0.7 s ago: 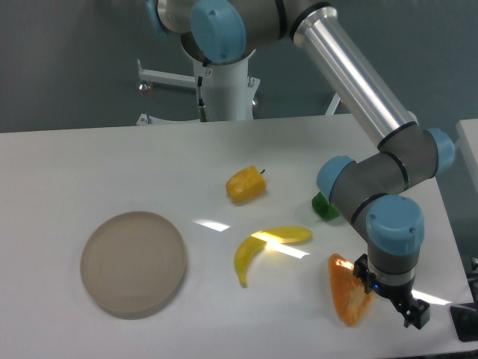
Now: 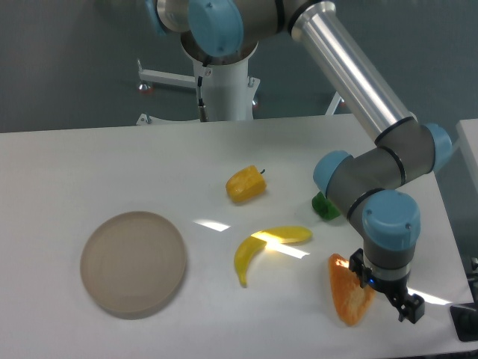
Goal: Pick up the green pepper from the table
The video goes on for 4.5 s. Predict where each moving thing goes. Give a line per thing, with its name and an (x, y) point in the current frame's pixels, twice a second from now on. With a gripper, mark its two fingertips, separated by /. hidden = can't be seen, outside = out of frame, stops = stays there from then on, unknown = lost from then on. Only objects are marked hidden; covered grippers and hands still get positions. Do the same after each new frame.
gripper: (404, 317)/(368, 286) (392, 281)/(357, 251) (402, 231)/(368, 203) (395, 207)/(362, 182) (377, 201)/(347, 176) (372, 205)/(342, 180) (363, 204)/(334, 179) (356, 208)/(328, 182) (347, 204)/(334, 192) (354, 206)/(344, 198)

